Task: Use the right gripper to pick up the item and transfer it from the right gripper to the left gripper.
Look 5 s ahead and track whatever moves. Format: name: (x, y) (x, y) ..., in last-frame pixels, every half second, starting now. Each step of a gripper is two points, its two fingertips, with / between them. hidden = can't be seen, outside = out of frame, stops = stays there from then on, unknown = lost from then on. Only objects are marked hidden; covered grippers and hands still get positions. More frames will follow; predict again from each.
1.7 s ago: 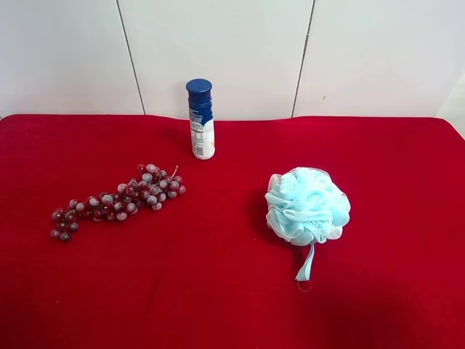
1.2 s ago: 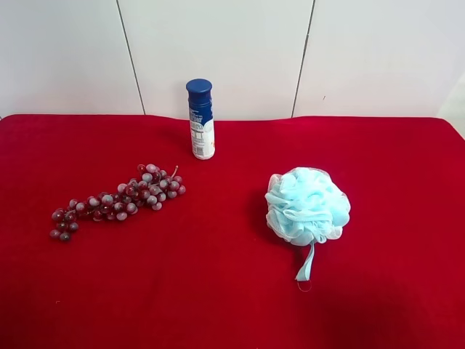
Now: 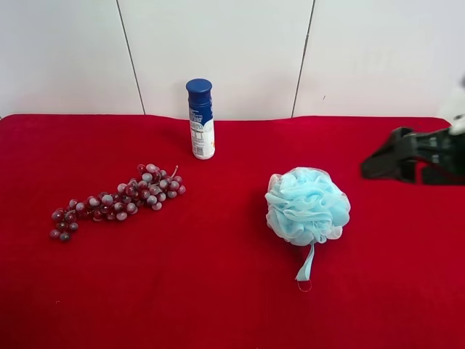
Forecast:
light blue bath pouf: (307, 208) (307, 208) (308, 209) (304, 212) (283, 198) (252, 168) (222, 114) (206, 82) (192, 85) (182, 87) (181, 85)
left gripper: outside outside outside outside outside outside outside outside (51, 148)/(13, 138) (73, 140)/(35, 122) (116, 120)/(78, 91)
right gripper: (363, 172)/(370, 160) (308, 181)/(322, 166) (282, 201)/(302, 180) (291, 214)/(303, 200) (287, 197)/(290, 191) (263, 165)/(266, 160) (240, 115)/(240, 109) (227, 87)/(226, 81) (214, 90)/(212, 84) (202, 93)/(201, 87) (201, 91)/(199, 84)

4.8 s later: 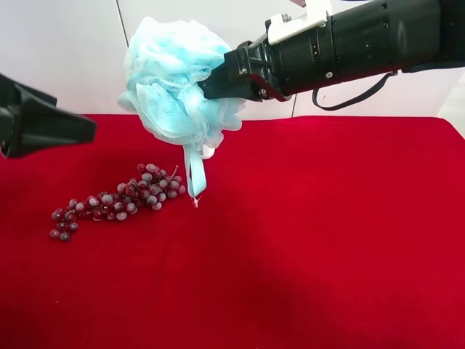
light blue bath pouf: (182, 86) (181, 84) (183, 82) (188, 80) (194, 79) (197, 80) (195, 84) (198, 86) (194, 83) (156, 107) (117, 128)
left gripper: (95, 131)/(57, 106) (139, 109)/(101, 75) (188, 110)/(150, 67) (208, 104)/(179, 67) (191, 89)/(184, 79) (188, 87)/(185, 81) (189, 89)/(186, 83) (190, 89)/(186, 84) (186, 84)/(183, 79) (151, 108)/(149, 103) (114, 123)/(113, 118)
right gripper: (201, 92)/(200, 85) (200, 90)/(199, 84) (199, 89)/(198, 82) (199, 87)/(198, 80) (201, 83)/(201, 77) (166, 88)/(205, 67) (199, 102)/(231, 78) (299, 129)/(323, 109) (418, 238)/(446, 226) outside outside

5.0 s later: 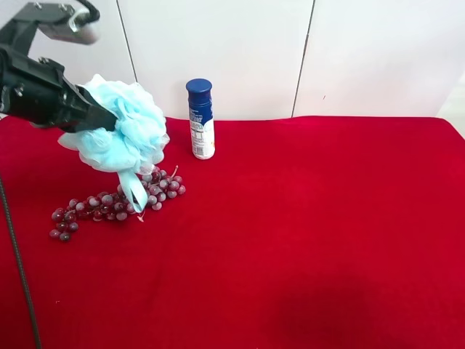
light blue bath pouf: (118, 129) (98, 125) (102, 128) (106, 117) (105, 123) (104, 136) (101, 146) (95, 150) (92, 151) stops
left gripper: (116, 124)/(114, 119) (98, 115)/(99, 110) (113, 120)/(116, 115) (119, 115)/(123, 111) (122, 125)/(114, 119) (124, 140)/(102, 132) (119, 148)/(83, 137) (92, 137)/(40, 117) (43, 133)/(10, 113) (2, 136)/(0, 120) outside

